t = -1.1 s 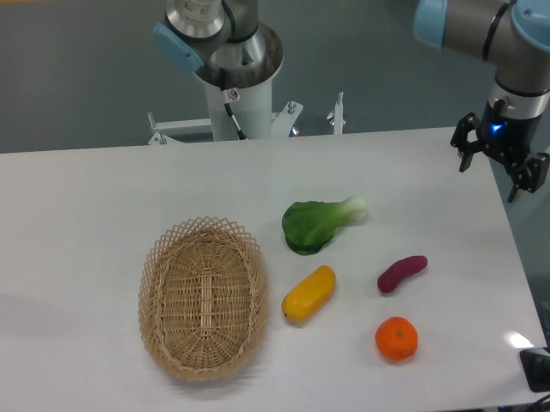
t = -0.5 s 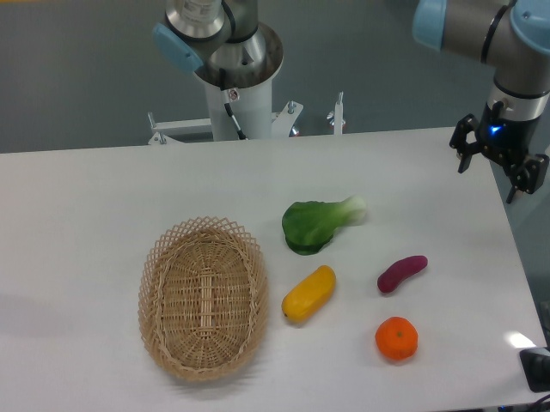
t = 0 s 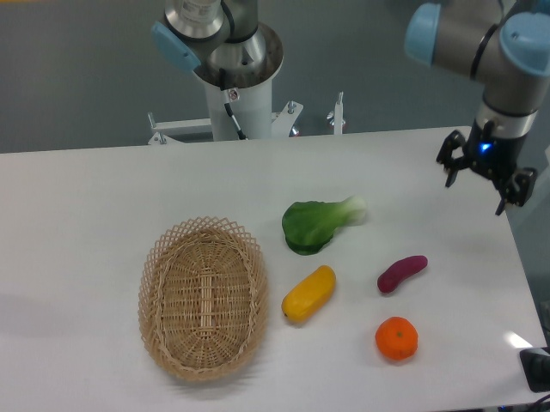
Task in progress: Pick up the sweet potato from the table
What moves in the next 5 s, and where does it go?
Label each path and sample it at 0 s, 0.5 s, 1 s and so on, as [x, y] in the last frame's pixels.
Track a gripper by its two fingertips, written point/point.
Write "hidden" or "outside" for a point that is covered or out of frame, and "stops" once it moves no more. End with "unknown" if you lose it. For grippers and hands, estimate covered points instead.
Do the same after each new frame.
purple sweet potato: [401, 273] [401, 273] [401, 273] [401, 273] [401, 273] [404, 272] [412, 271] [416, 269] [394, 273] [372, 276] [369, 277]
gripper: [498, 209]/[452, 183] [472, 250]/[427, 225] [445, 289]/[404, 262] [423, 294]/[385, 266] [411, 288]/[376, 260] [401, 284]/[386, 273] [410, 282]/[396, 273] [420, 281]/[403, 272] [394, 284]/[375, 276] [375, 288]/[356, 280] [371, 287]/[352, 280]

